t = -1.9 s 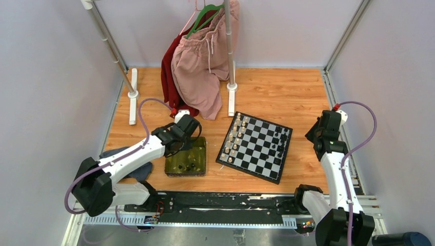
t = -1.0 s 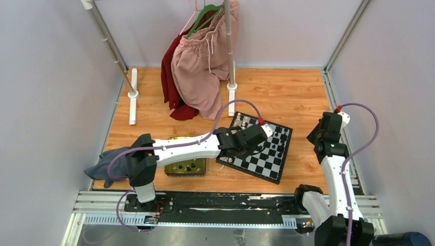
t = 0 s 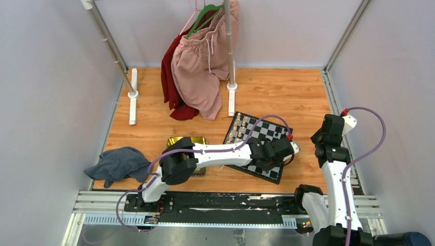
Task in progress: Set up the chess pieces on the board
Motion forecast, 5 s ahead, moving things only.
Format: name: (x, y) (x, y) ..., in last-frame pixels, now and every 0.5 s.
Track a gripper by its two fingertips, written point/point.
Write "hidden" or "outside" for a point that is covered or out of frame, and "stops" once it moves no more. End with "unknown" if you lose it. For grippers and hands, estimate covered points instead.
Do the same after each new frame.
left gripper: (272, 165)/(275, 166) (273, 165)/(276, 166) (273, 165)/(276, 166) (273, 165)/(276, 166) (273, 165)/(276, 166) (271, 165)/(275, 165) (267, 163)/(271, 164) (265, 159)/(269, 160) (267, 158)/(270, 158) stops

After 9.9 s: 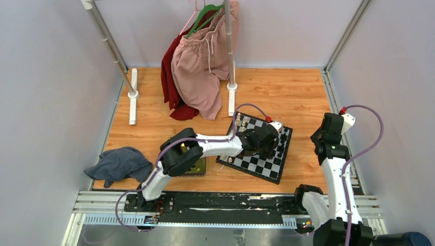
left gripper: (265, 152)/(270, 153) (264, 152)/(268, 154) (263, 152)/(268, 154) (253, 150)/(258, 151) (236, 151)/(241, 153) (212, 159)/(217, 160) (199, 166)/(205, 167) (193, 168)/(198, 168) (193, 167)/(197, 167) (193, 165)/(196, 166) (197, 155)/(200, 156)
right gripper: (311, 138)/(315, 142) (311, 138)/(315, 142) (311, 138)/(315, 142) (310, 138)/(314, 142) (308, 136)/(312, 140) (304, 135)/(308, 139) (301, 135)/(305, 139) stops

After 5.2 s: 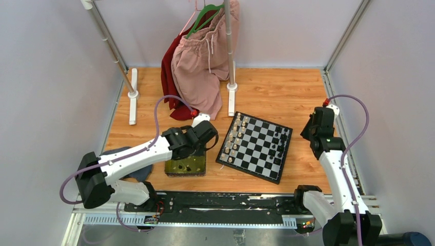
left gripper: (198, 151)/(202, 152) (236, 154)/(239, 154) (264, 175)/(267, 176) (273, 183)/(276, 183) (273, 181)/(277, 182) (273, 179)/(276, 179) (273, 177)/(276, 178) (272, 176)/(276, 177) (272, 175)/(277, 175) (258, 166)/(263, 167) (214, 151)/(220, 153)
right gripper: (300, 134)/(304, 138) (304, 131)/(308, 135) (314, 133)/(317, 137) (325, 131)/(328, 137) (327, 130)/(330, 135) (328, 129)/(331, 135) (328, 129)/(331, 135) (328, 129)/(330, 135) (328, 129)/(330, 135) (326, 128)/(329, 134) (320, 126)/(324, 131)

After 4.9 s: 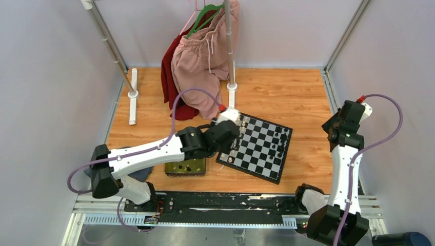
left gripper: (222, 149)/(228, 151) (193, 156)/(198, 157) (183, 164)/(188, 165) (182, 168)/(187, 169) (183, 168)/(188, 169) (184, 168)/(188, 169) (189, 157)/(193, 158) (221, 158)/(224, 159) (254, 160)/(258, 160) (274, 164)/(278, 164) (276, 167)/(279, 167)
right gripper: (322, 126)/(326, 131) (314, 125)/(318, 130) (311, 127)/(315, 131) (310, 128)/(314, 132) (309, 128)/(313, 133) (309, 128)/(313, 133) (308, 128)/(312, 133) (313, 128)/(317, 133) (319, 128)/(323, 133) (323, 128)/(326, 133) (327, 126)/(330, 131)

